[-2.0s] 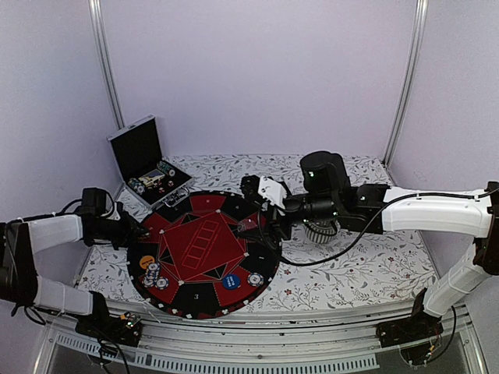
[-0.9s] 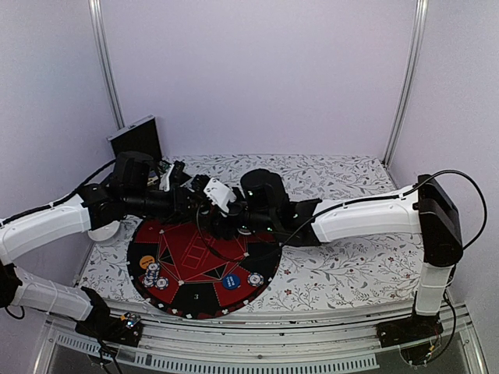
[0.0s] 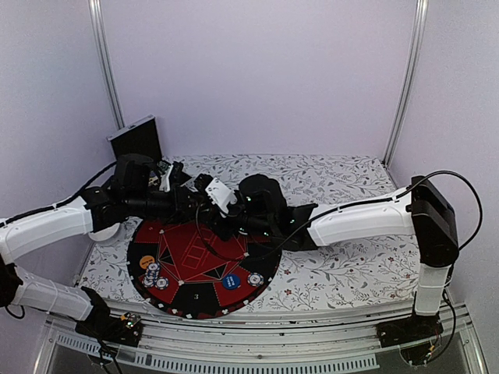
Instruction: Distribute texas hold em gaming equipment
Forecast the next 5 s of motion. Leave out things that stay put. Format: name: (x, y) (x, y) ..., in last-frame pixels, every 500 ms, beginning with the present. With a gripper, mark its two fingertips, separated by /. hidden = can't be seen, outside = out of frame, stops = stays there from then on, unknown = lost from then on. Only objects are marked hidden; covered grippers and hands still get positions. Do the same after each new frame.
black and white poker chip: hidden hidden hidden (204, 290) (204, 290) (204, 290) hidden hidden hidden (144, 238) (147, 243)
left gripper: (208, 202)/(207, 209) (206, 239)/(204, 246) (204, 277)/(201, 284) (205, 283)/(201, 292) (206, 269)/(202, 277) (211, 276)/(199, 285) (212, 288)/(199, 296) (208, 286)/(198, 292) (179, 262)/(170, 266) (148, 236)/(138, 238) (154, 236)/(135, 238)
right gripper: (198, 214)/(203, 222) (200, 248)/(206, 257) (203, 282)/(209, 292) (205, 290)/(212, 299) (212, 290)/(220, 298) (232, 271)/(244, 281) (256, 249)/(270, 261) (256, 248)/(270, 260) (256, 248)/(270, 259) (255, 247)/(269, 259) (237, 266)/(252, 277)

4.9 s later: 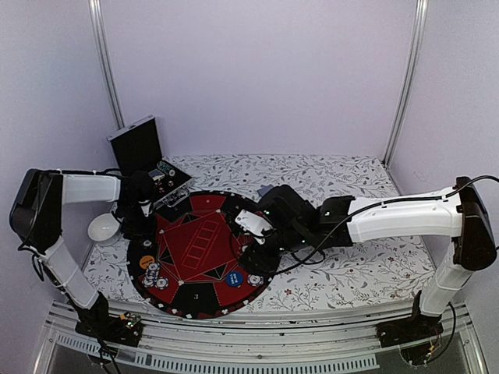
left gripper: (154, 237)/(135, 239) (154, 228)/(138, 231) (154, 220)/(140, 224) (154, 219)/(140, 224) (155, 218)/(142, 222) (174, 223)/(162, 229) (211, 273)/(197, 281) (218, 303)/(205, 310) (211, 295)/(200, 301) (205, 287)/(195, 292) (175, 259)/(165, 263)
right gripper: (239, 263)/(254, 274) (224, 288)/(237, 296) (210, 307)/(222, 312) (200, 302)/(213, 309) (194, 301)/(209, 309) (197, 291)/(221, 301) (242, 242)/(272, 255) (261, 230)/(290, 243) stops

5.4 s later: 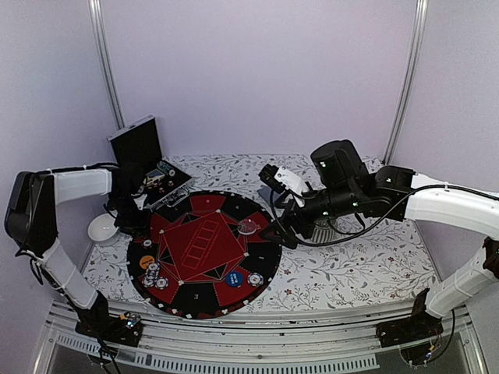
left gripper: (145, 232)/(135, 235) (150, 238)/(140, 240) (151, 238)/(140, 241) (159, 215)/(146, 220) (169, 186)/(157, 191) (179, 168)/(168, 168) (178, 172)/(169, 172) (179, 174)/(170, 174) (180, 176)/(172, 175) (180, 173)/(172, 173) (174, 153)/(170, 158)
right gripper: (260, 235)/(292, 247) (260, 235)/(292, 248) (260, 235)/(292, 248) (260, 235)/(292, 248) (259, 236)/(290, 248) (257, 237)/(286, 249) (252, 235)/(280, 246) stops

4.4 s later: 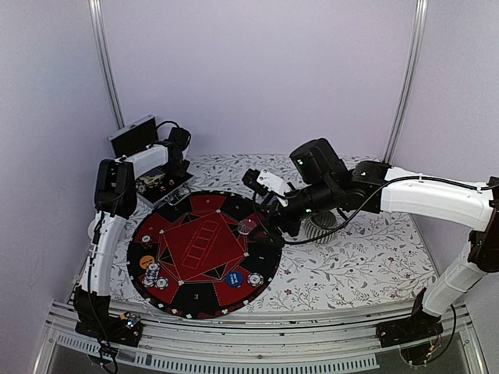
black and white poker chip: hidden hidden (168, 139) (213, 147) (235, 180) hidden hidden hidden hidden hidden hidden
left gripper: (181, 176)/(172, 175) (175, 156)/(170, 160) (169, 135)/(168, 144) (214, 143)/(213, 151) (234, 175)/(233, 183) (235, 173)/(234, 181) (236, 178)/(234, 187) (236, 194)/(231, 208) (224, 195)/(218, 208) (215, 195)/(208, 207) (212, 194)/(204, 206)
right gripper: (250, 235)/(278, 245) (251, 234)/(279, 245) (251, 234)/(279, 245) (245, 208)/(268, 223) (231, 194)/(249, 211) (226, 183)/(237, 196) (229, 192)/(238, 201) (244, 229)/(252, 237) (255, 255)/(264, 261) (261, 261)/(271, 265) (262, 263)/(272, 267)

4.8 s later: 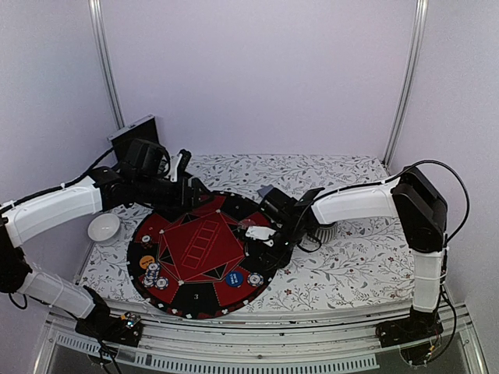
blue-backed playing card: (271, 194) (271, 194) (271, 194) hidden (271, 194) (271, 194) (271, 194) hidden (290, 193) stops
left gripper: (213, 195)/(205, 206) (209, 194)/(201, 206) (206, 192)/(197, 204) (200, 186)/(191, 197) (192, 177)/(181, 188) (179, 176)/(171, 189) (169, 176)/(163, 190) (167, 178)/(161, 192) stops
right gripper: (262, 263)/(271, 266) (261, 263)/(273, 268) (260, 259)/(273, 265) (253, 218)/(271, 229) (252, 165)/(276, 181) (255, 175)/(272, 186) (258, 192)/(268, 200) (259, 200)/(268, 207) (260, 199)/(270, 206) (277, 179)/(285, 185) (286, 181)/(292, 186)

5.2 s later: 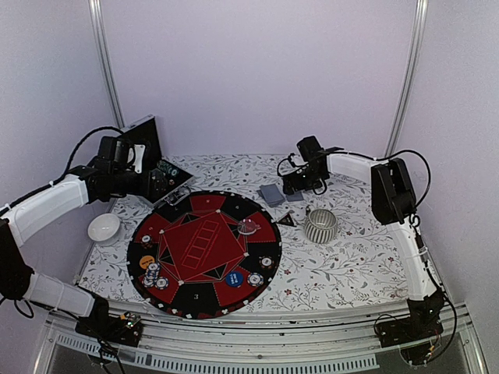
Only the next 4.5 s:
blue-backed playing card: (293, 193) (291, 194) (291, 194) (294, 194) (296, 195) (299, 194) (303, 191) (307, 188) stops
right gripper: (285, 189)/(291, 194) (288, 191)/(295, 195) (290, 192)/(297, 195) (294, 192)/(301, 196) (291, 196)/(299, 201) (291, 196)/(299, 201) (295, 193)/(303, 199) (302, 179)/(309, 185) (300, 183)/(308, 188) (299, 189)/(307, 193)

